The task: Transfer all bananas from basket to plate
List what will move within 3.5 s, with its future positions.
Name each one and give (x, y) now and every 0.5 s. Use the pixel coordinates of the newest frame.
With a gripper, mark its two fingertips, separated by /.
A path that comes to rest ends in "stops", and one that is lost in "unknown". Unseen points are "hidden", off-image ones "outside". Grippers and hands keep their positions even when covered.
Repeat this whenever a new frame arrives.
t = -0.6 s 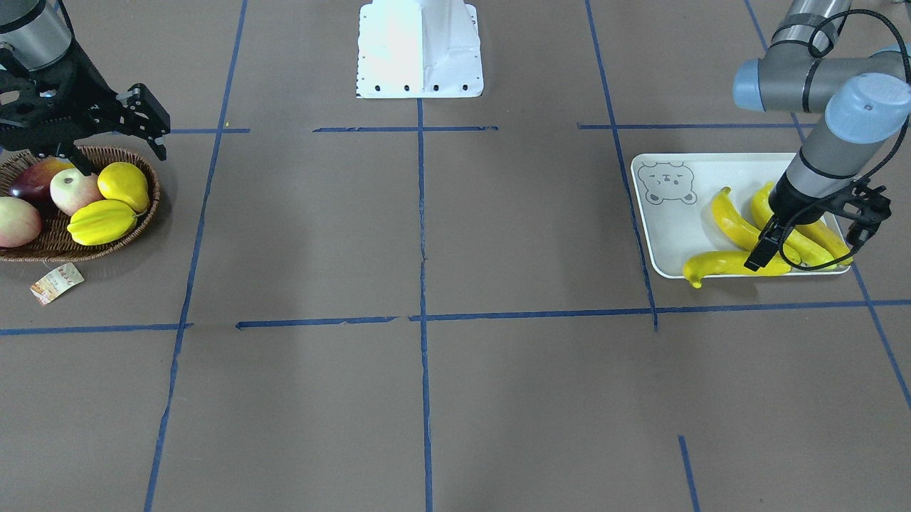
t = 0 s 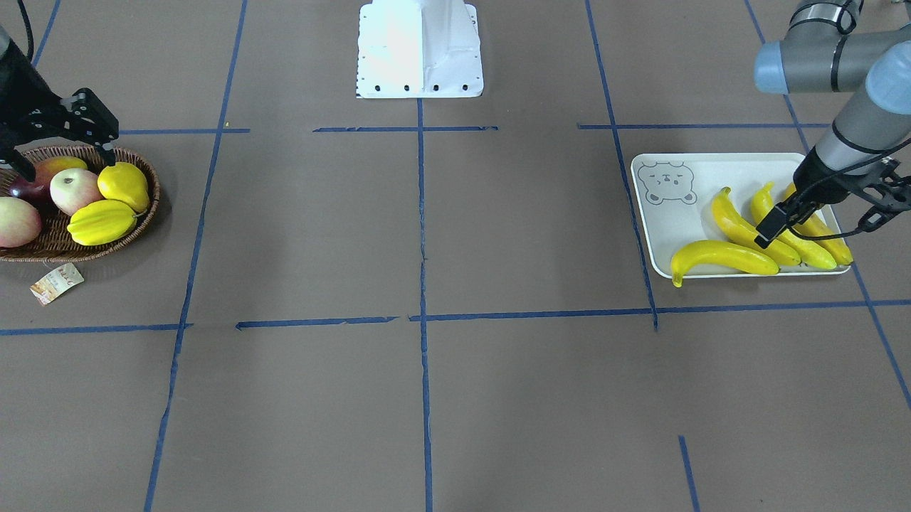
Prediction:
robot's left gripper: (795, 222)/(760, 245) (861, 217)/(813, 223) outside/(900, 199) outside outside outside stops
robot's right gripper: (113, 162)/(40, 177) outside outside outside outside outside outside outside

